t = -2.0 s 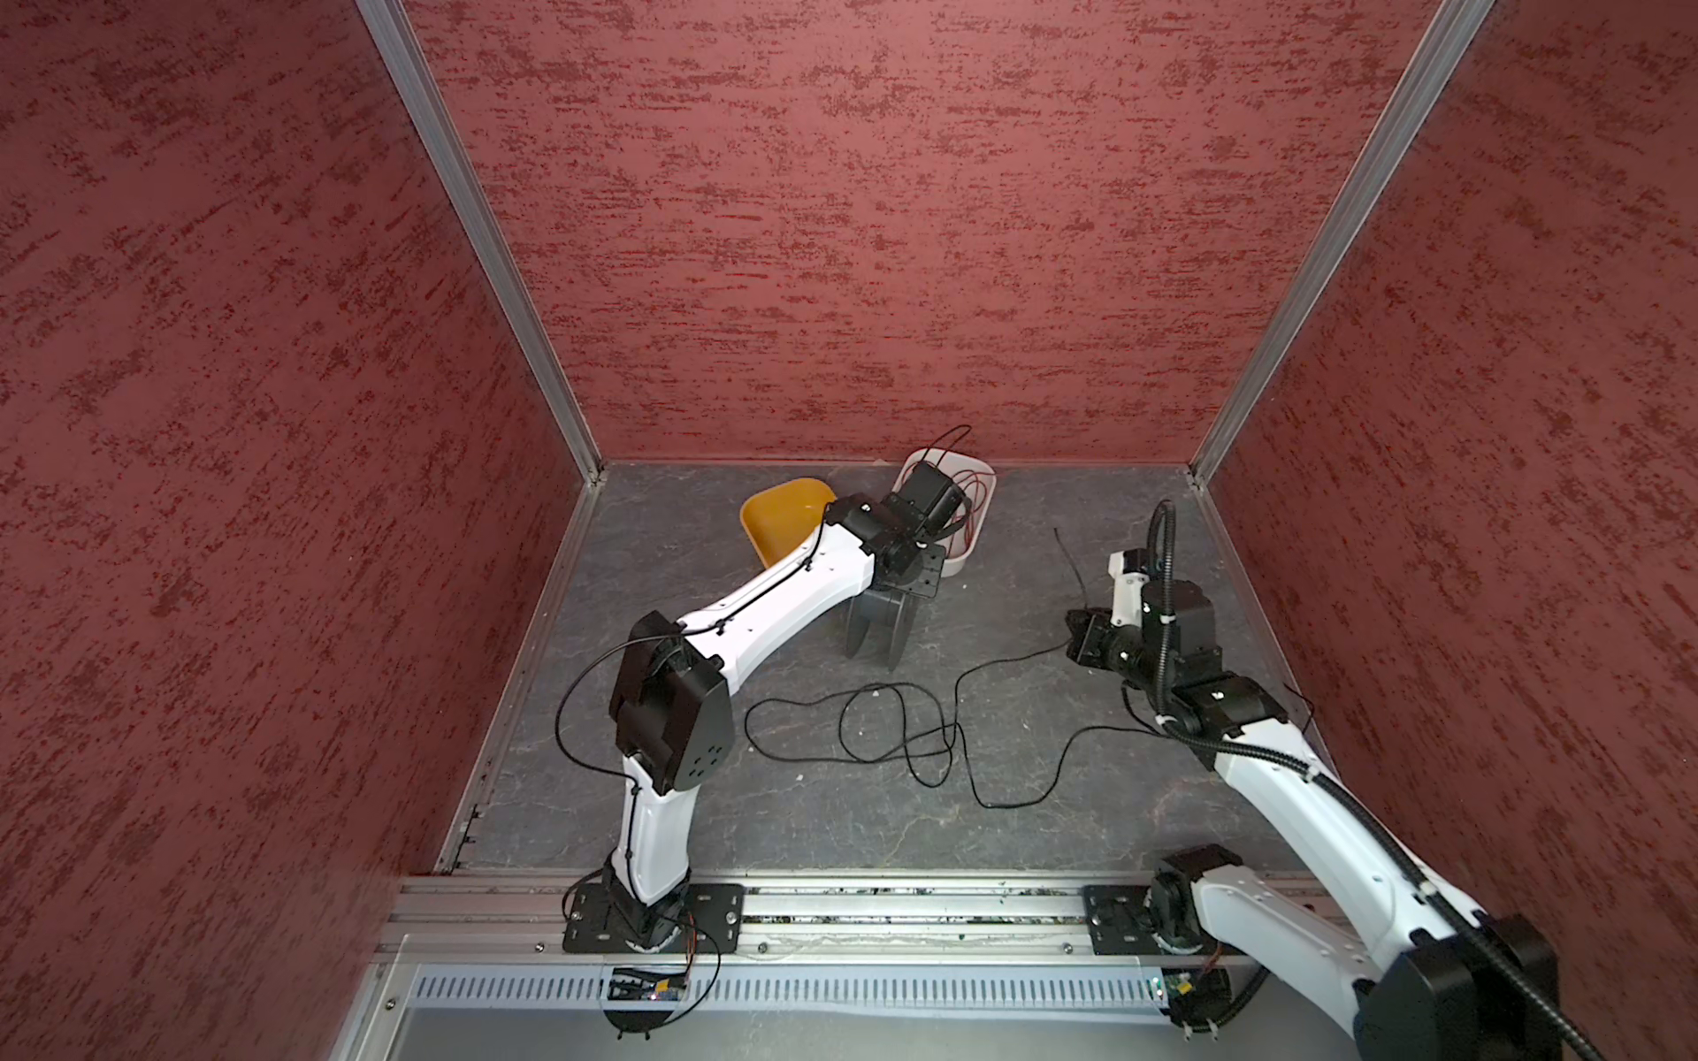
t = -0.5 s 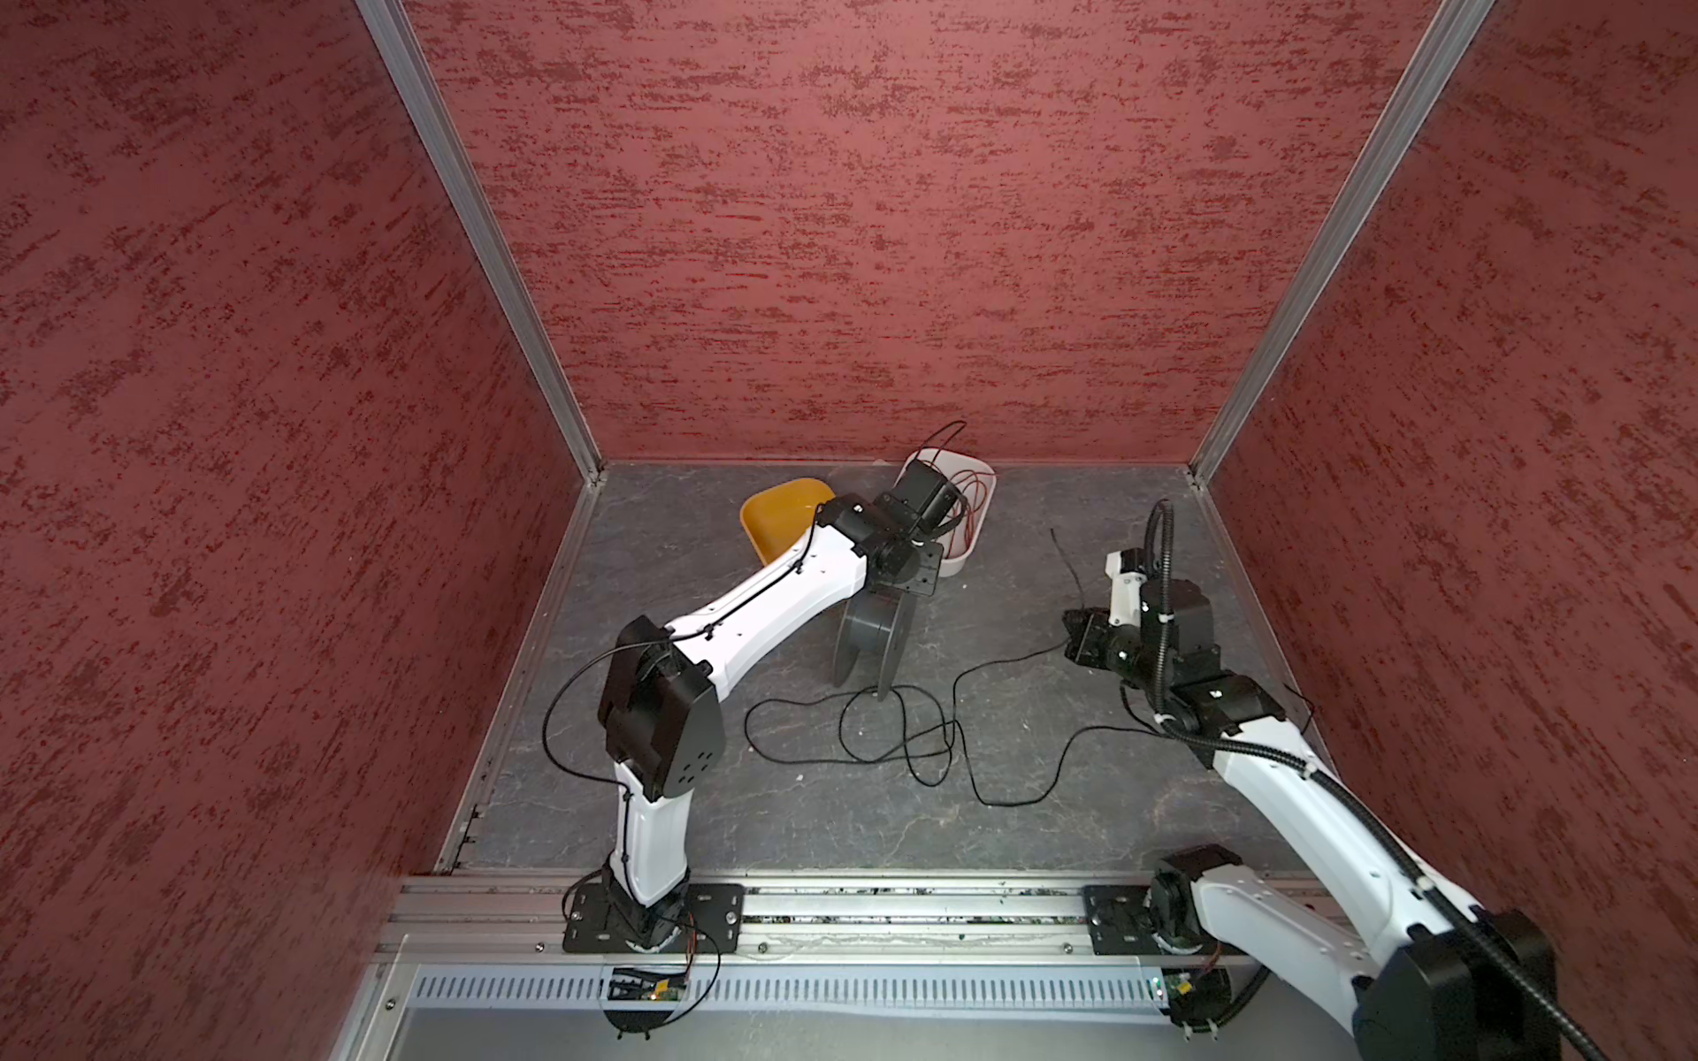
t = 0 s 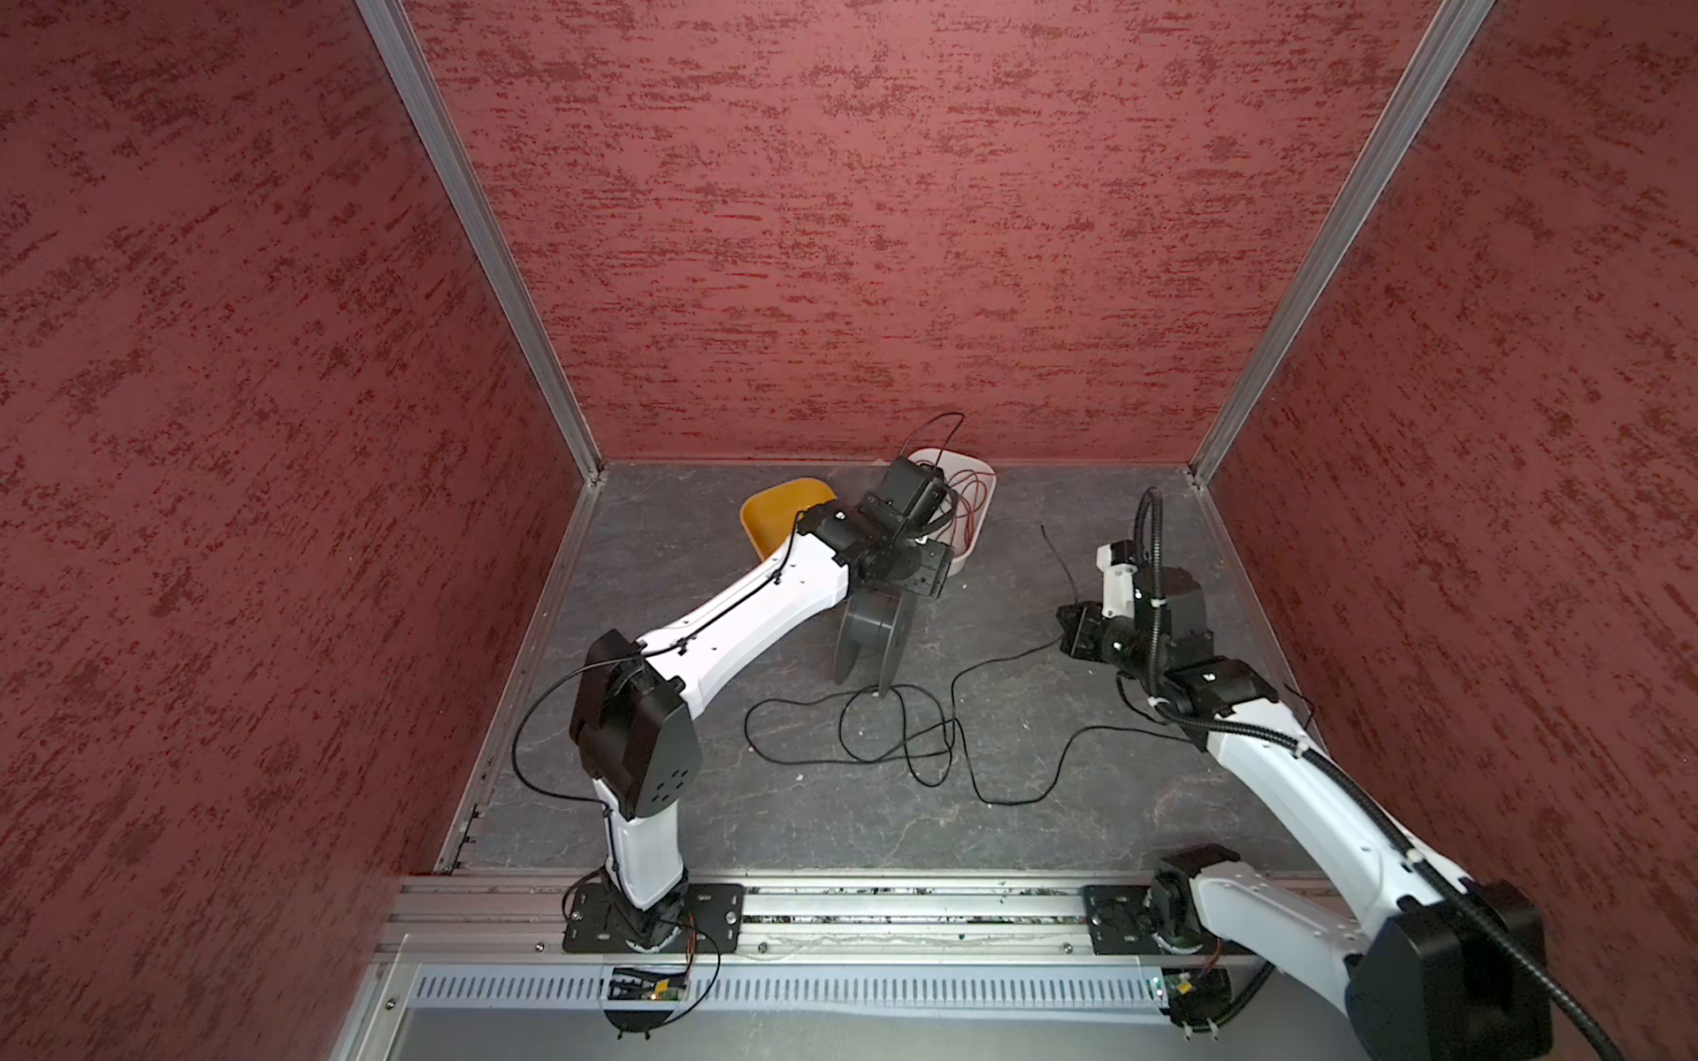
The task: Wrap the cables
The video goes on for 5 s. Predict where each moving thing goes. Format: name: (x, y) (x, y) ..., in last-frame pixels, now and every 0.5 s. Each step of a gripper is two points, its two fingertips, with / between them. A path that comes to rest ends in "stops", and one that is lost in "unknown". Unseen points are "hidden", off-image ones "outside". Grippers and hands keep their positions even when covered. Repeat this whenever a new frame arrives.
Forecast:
robot's left gripper: (897, 553)/(941, 569) (927, 524)/(961, 559) (936, 517)/(962, 556) (939, 506)/(959, 541) (939, 520)/(956, 554) (941, 531)/(955, 562) (944, 545)/(947, 551) (939, 541)/(940, 542) (921, 525)/(922, 526) (915, 537)/(916, 538) (911, 538)/(911, 539)
robot's right gripper: (1059, 613)/(1060, 613) (1038, 573)/(1040, 573) (1004, 582)/(1005, 581) (997, 588)/(999, 587) (1007, 583)/(1009, 583) (1000, 588)/(1002, 587) (992, 581)/(993, 580) (969, 582)/(1007, 567) (976, 615)/(1021, 602) (957, 591)/(990, 583) (961, 587)/(978, 585)

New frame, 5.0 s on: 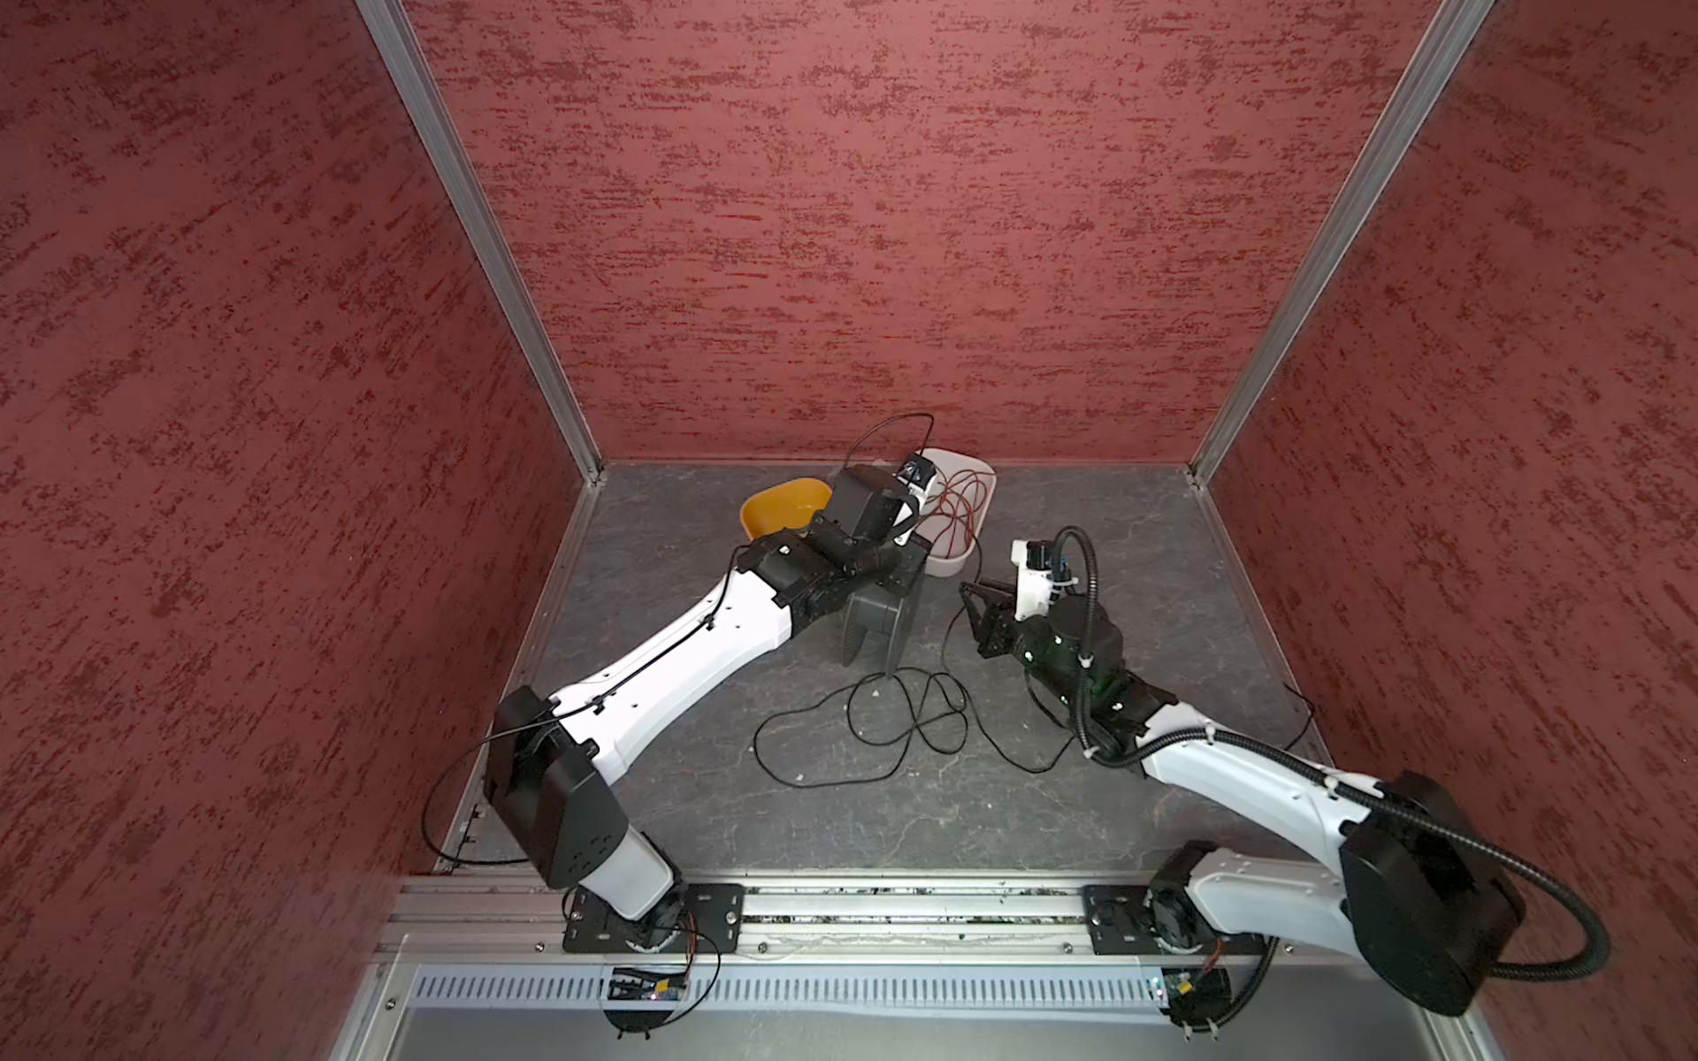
robot's left gripper: (911, 538)/(911, 539) (902, 547)/(902, 547) (900, 556)/(901, 557) (888, 561)/(891, 562) (844, 548)/(897, 567) (836, 559)/(882, 574) (847, 560)/(887, 571) (859, 569)/(888, 577) (864, 569)/(887, 575) stops
robot's right gripper: (961, 587)/(978, 585) (950, 598)/(970, 594) (942, 592)/(950, 590) (948, 582)/(949, 581) (957, 584)/(959, 583) (970, 586)/(971, 585) (956, 576)/(958, 574) (951, 573)/(952, 572) (950, 576)/(950, 575) (941, 578)/(942, 577) (935, 571)/(936, 570)

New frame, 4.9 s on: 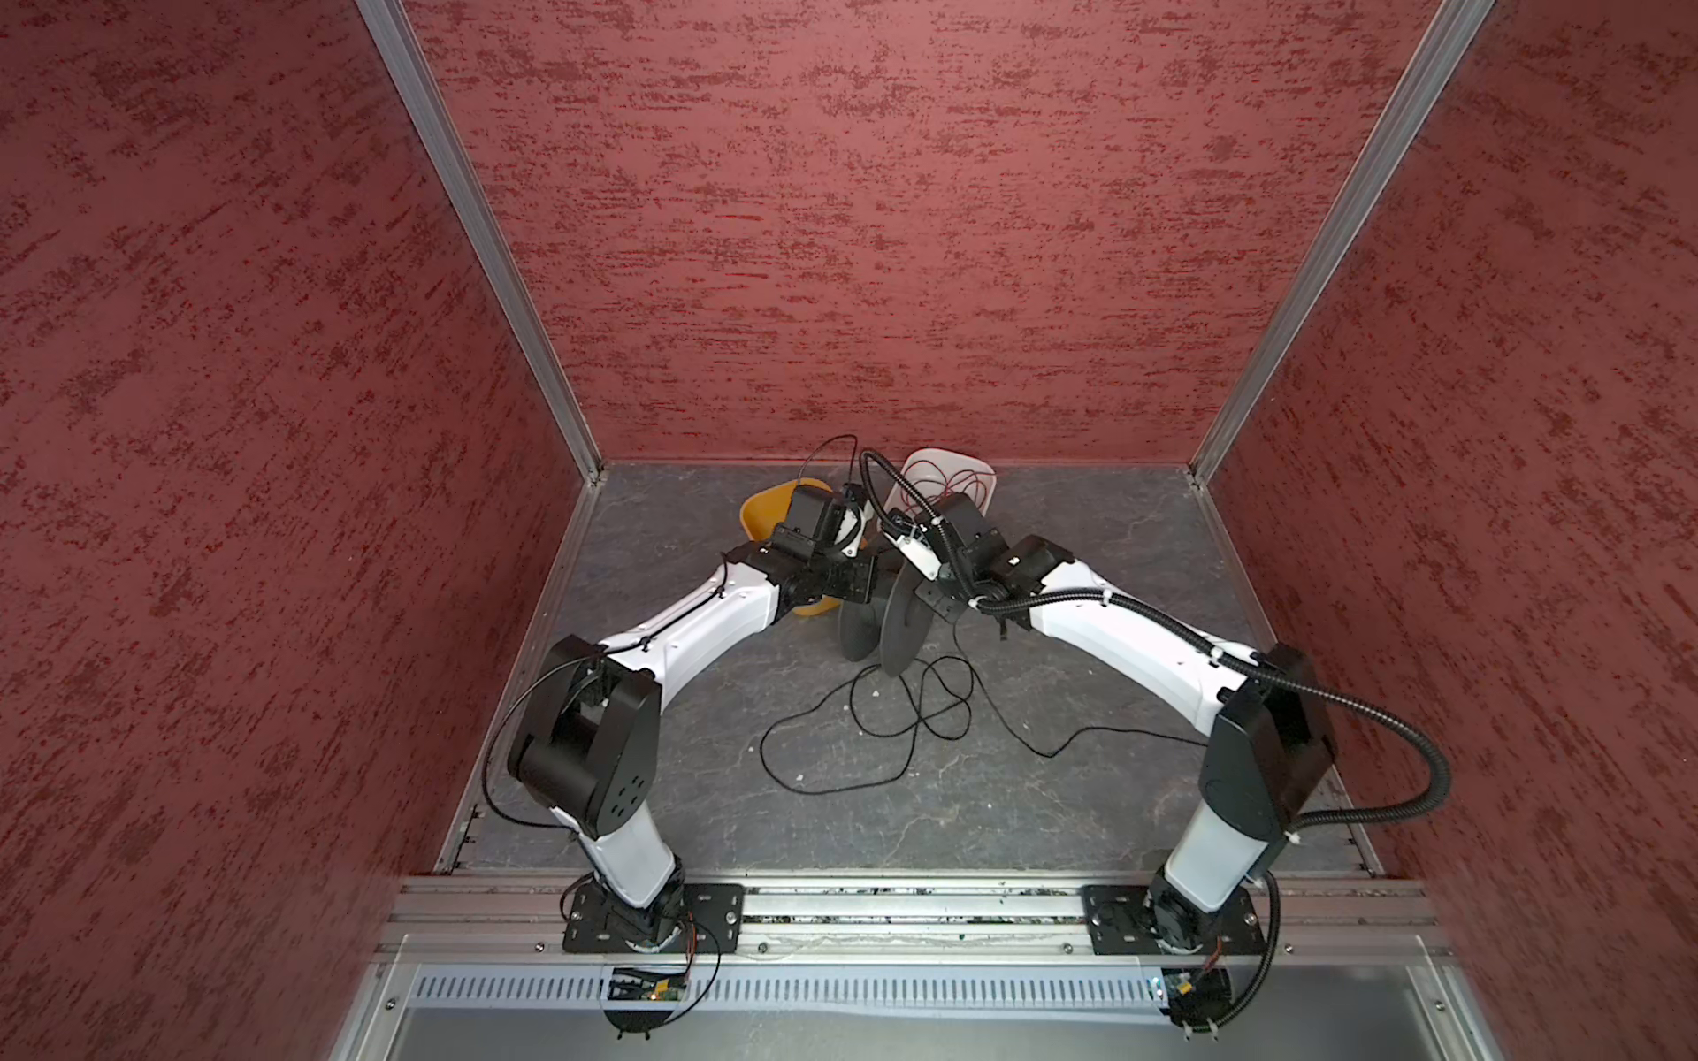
grey cable spool: (883, 613) (880, 606) (873, 584) (863, 565) (848, 552) (835, 544) stops
long black cable: (939, 711) (934, 699) (921, 682) (919, 677) (917, 666) (945, 633) (998, 597) (979, 633) (975, 641) stops
robot's left gripper: (871, 572)/(877, 573) (864, 572)/(867, 572) (852, 548)/(854, 549) (847, 521)/(850, 522) (829, 517)/(832, 518) (807, 504)/(810, 505) stops
robot's right gripper: (937, 574)/(938, 572) (925, 574)/(938, 560) (930, 608)/(977, 573) (937, 626)/(978, 601) (917, 596)/(933, 585) (963, 548)/(966, 546) (998, 505)/(1018, 497) (977, 609)/(1009, 600) (934, 629)/(965, 609) (907, 621)/(933, 599) (904, 594)/(911, 588)

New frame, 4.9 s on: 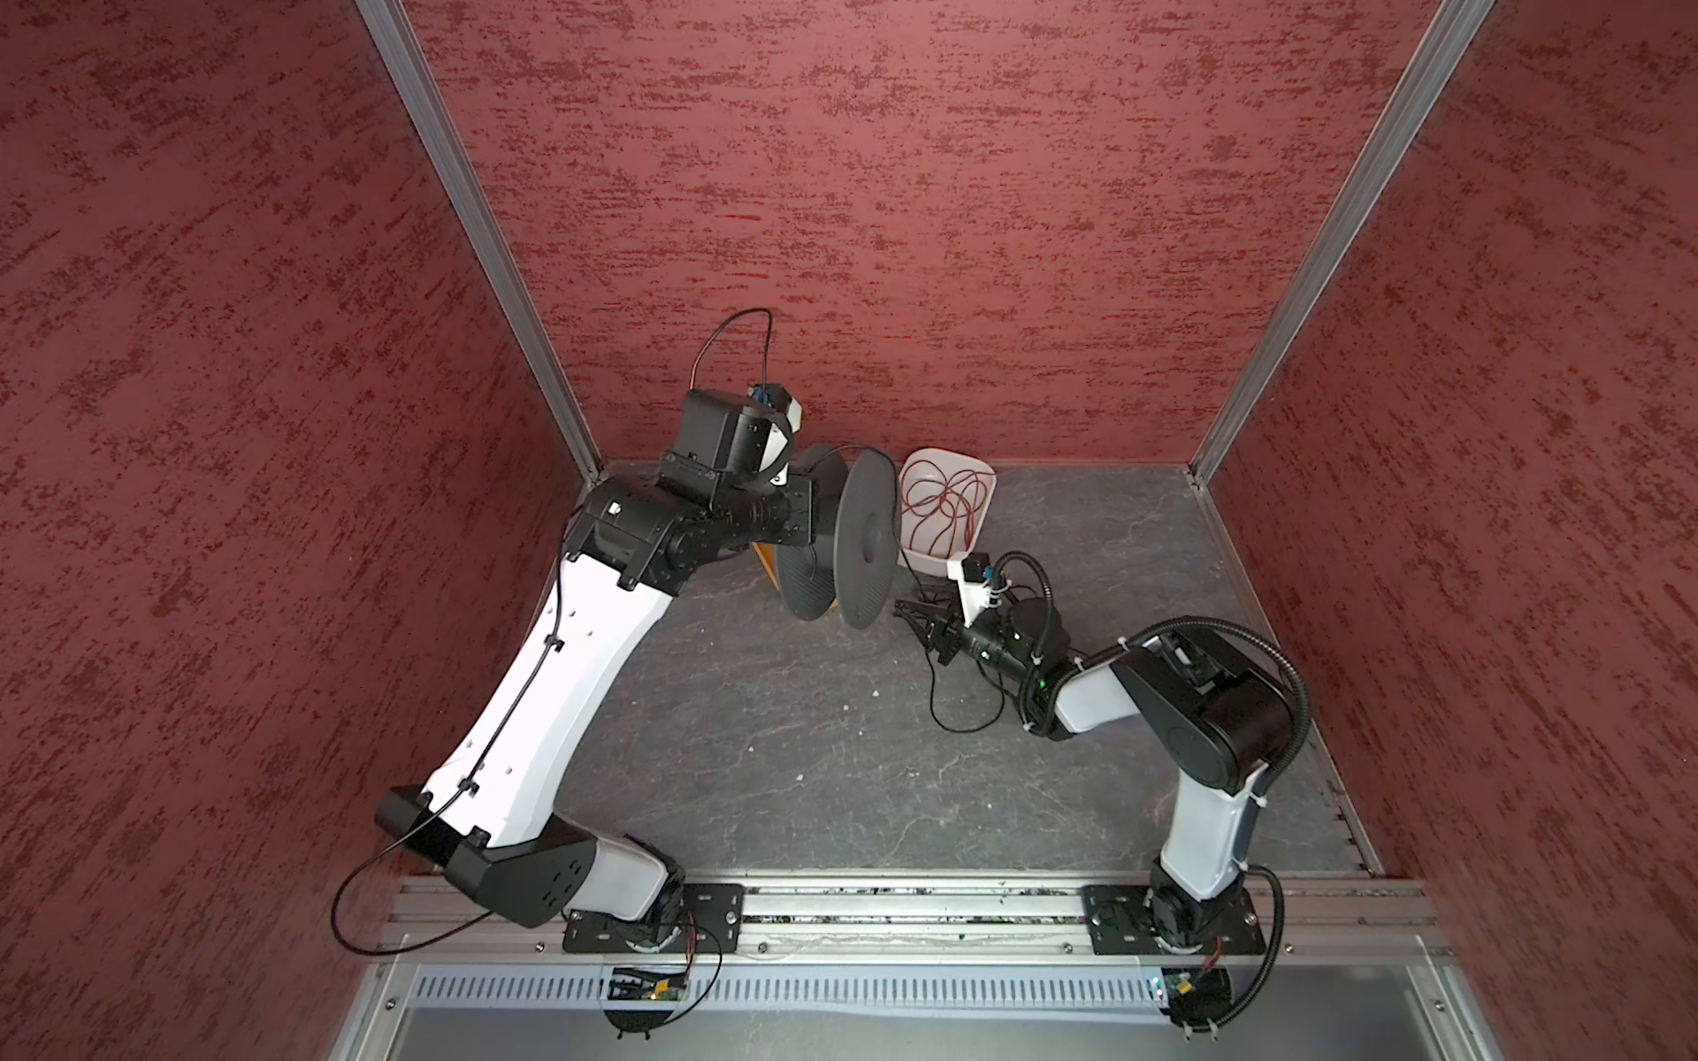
grey cable spool: (836, 533) (832, 523) (829, 513) (823, 497) (814, 475) (827, 468) (837, 478) (846, 490) (855, 510) (865, 538) (874, 561)
robot's left gripper: (810, 501)/(813, 501) (816, 511)/(820, 511) (800, 507)/(803, 506) (784, 474)/(787, 474) (779, 465)/(782, 464) (795, 461)/(798, 460) (809, 466)/(812, 465) (816, 474)/(819, 474) (835, 503)/(838, 503) (850, 516)/(853, 518) (862, 537)/(864, 539)
robot's right gripper: (899, 600)/(914, 586) (923, 558)/(924, 557) (933, 548)/(934, 548) (917, 606)/(918, 606) (881, 632)/(882, 632) (846, 623)/(848, 622) (851, 601)/(852, 600) (861, 581)/(863, 580) (897, 534)/(899, 533) (933, 520)/(935, 519) (942, 521)/(944, 520)

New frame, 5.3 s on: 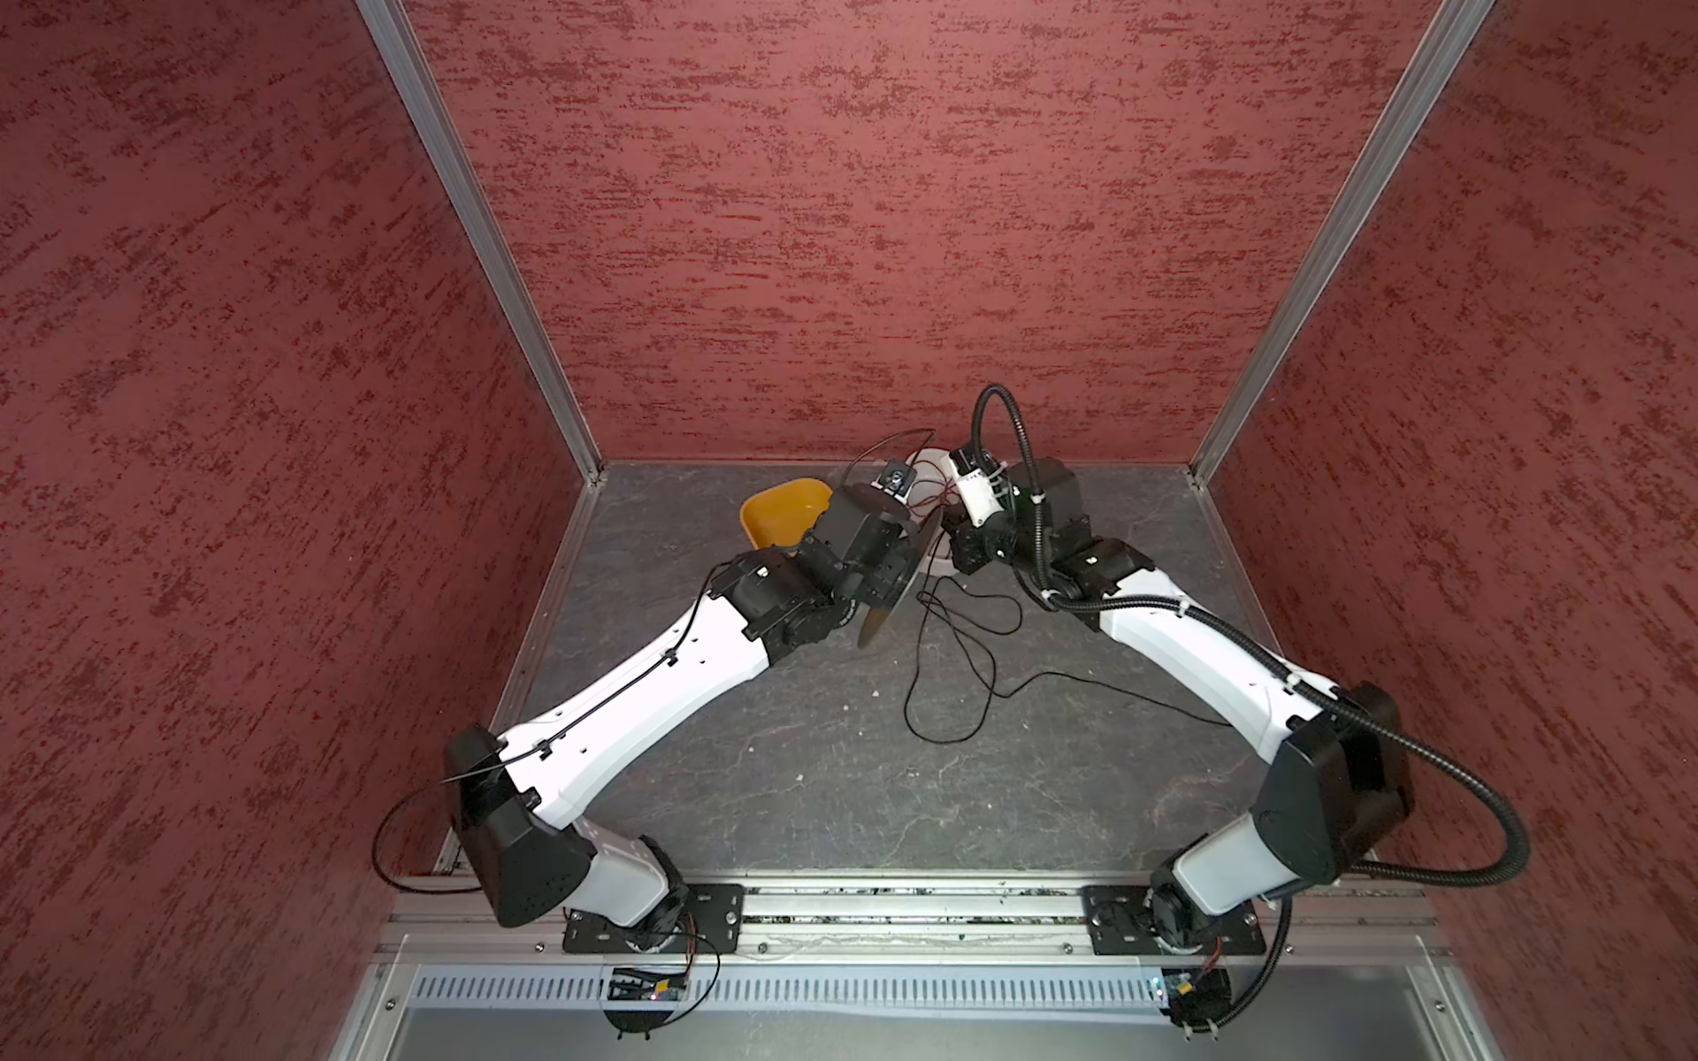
grey cable spool: (878, 565) (881, 573) (860, 541) (862, 533) (857, 536) (830, 538) (809, 530) (801, 533) (817, 538) stops
long black cable: (987, 660) (984, 655) (971, 653) (960, 665) (955, 660) (971, 650) (1051, 576) (1080, 629) (1067, 629) (1059, 624) (1051, 620)
robot's left gripper: (868, 534)/(871, 536) (862, 541)/(865, 543) (834, 506)/(837, 507) (833, 497)/(836, 497) (827, 499)/(830, 500) (796, 502)/(800, 503) (776, 498)/(779, 499) (767, 499)/(770, 500) (784, 503)/(788, 504) (800, 504)/(804, 505) (801, 500)/(804, 501)
robot's right gripper: (942, 514)/(943, 513) (927, 542)/(933, 538) (921, 571)/(937, 560) (926, 601)/(948, 583) (900, 645)/(914, 630) (940, 602)/(940, 602) (1116, 538)/(1117, 539) (1242, 555)/(1261, 571) (1100, 540)/(1151, 551) (973, 621)/(1013, 607) (926, 645)/(965, 623)

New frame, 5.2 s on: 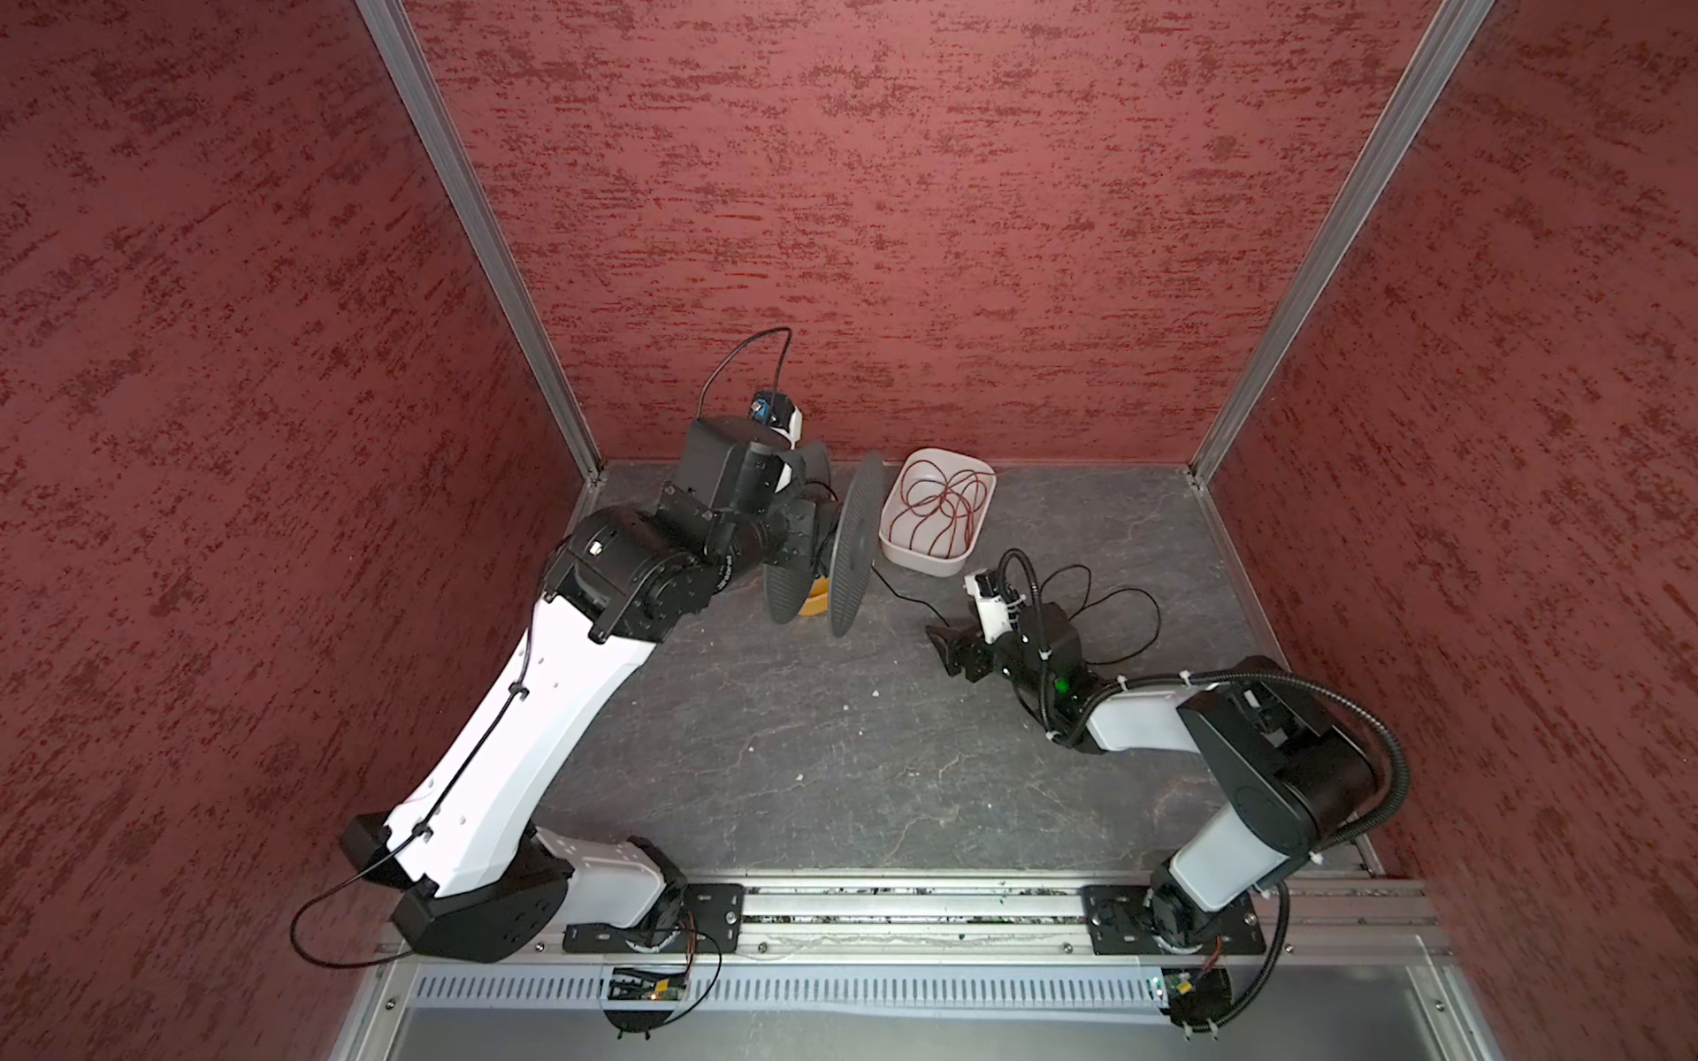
grey cable spool: (825, 541) (825, 541) (825, 541) (823, 540) (807, 528) (790, 503) (793, 496) (795, 509) stops
long black cable: (1048, 618) (1046, 618) (1045, 618) (1045, 618) (1043, 619) (1034, 627) (1011, 643) (986, 648) stops
robot's left gripper: (797, 504)/(801, 504) (795, 504)/(798, 505) (793, 502)/(796, 503) (796, 505)/(799, 505) (781, 499)/(784, 499) (757, 483)/(761, 482) (753, 473)/(756, 472) (759, 482)/(763, 481) (772, 505)/(775, 505) (768, 507)/(771, 507) (775, 490)/(778, 490)
robot's right gripper: (929, 627)/(970, 606) (912, 608)/(945, 587) (933, 610)/(975, 590) (921, 641)/(954, 619) (914, 637)/(918, 634) (890, 660)/(892, 660) (836, 690)/(837, 689) (822, 624)/(823, 622) (876, 573)/(878, 572) (886, 569)/(888, 567) (851, 633)/(852, 631)

